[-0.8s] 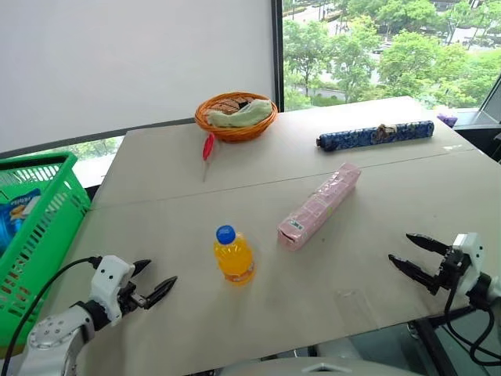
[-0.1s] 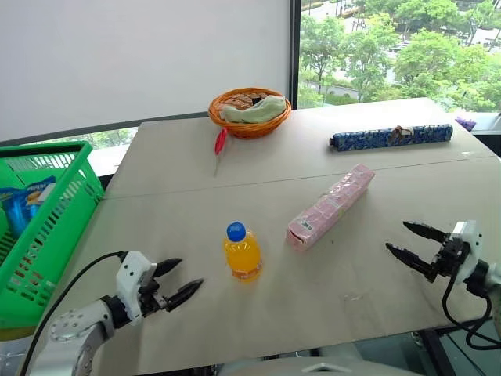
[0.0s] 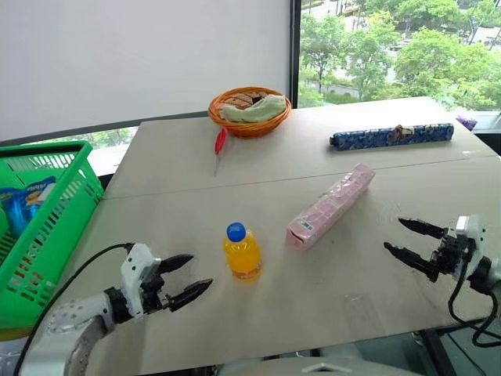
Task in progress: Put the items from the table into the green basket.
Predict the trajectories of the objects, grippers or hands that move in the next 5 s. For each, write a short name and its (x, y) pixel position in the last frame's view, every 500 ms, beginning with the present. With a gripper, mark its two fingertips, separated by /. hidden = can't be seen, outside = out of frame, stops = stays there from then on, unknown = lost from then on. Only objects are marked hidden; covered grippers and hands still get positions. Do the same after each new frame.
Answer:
orange juice bottle: (243, 253) (244, 246) (254, 235) (267, 227) (272, 230) (272, 229) (263, 221) (142, 168) (2, 166) (7, 241) hidden
long pink package: (330, 208) (330, 207) (330, 207) (329, 206) (329, 208) (328, 209) (327, 210) (326, 210) (331, 211) (352, 215) (332, 212)
left gripper: (194, 256)/(213, 280) (219, 240)/(238, 265) (242, 224)/(258, 245) (250, 217)/(262, 229) (251, 216)/(266, 231) (257, 226)/(274, 241) (254, 227)/(272, 240) (138, 170)/(154, 176) (0, 117)/(11, 116) outside (243, 160)/(267, 181)
right gripper: (398, 219)/(384, 244) (372, 212)/(367, 247) (356, 207)/(355, 247) (355, 205)/(351, 244) (355, 203)/(349, 242) (356, 205)/(349, 243) (354, 204)/(348, 243) (323, 176)/(315, 218) (277, 137)/(265, 185) (266, 136)/(256, 183) (337, 147)/(319, 179)

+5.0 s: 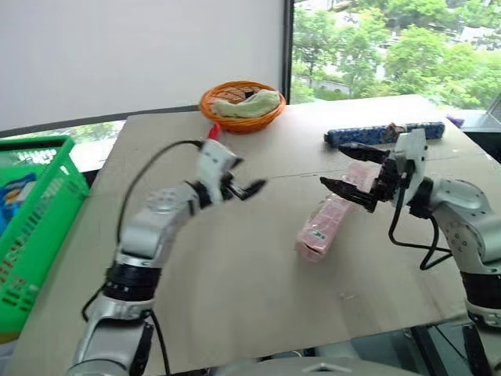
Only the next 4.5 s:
long pink package: (332, 212) (308, 209) (294, 207) (289, 205) (228, 156) (100, 90) (31, 178) hidden (3, 215) (5, 213)
left gripper: (243, 160)/(267, 181) (282, 187)/(303, 204) (292, 199)/(311, 212) (285, 199)/(301, 207) (221, 157)/(236, 162) (89, 99)/(107, 99) outside outside outside outside
right gripper: (337, 147)/(319, 179) (364, 184)/(342, 211) (374, 197)/(350, 224) (370, 194)/(347, 221) (347, 178)/(326, 210) (298, 151)/(281, 191) (273, 132)/(258, 176) (259, 125)/(246, 171) (257, 128)/(244, 175) (256, 131)/(243, 177)

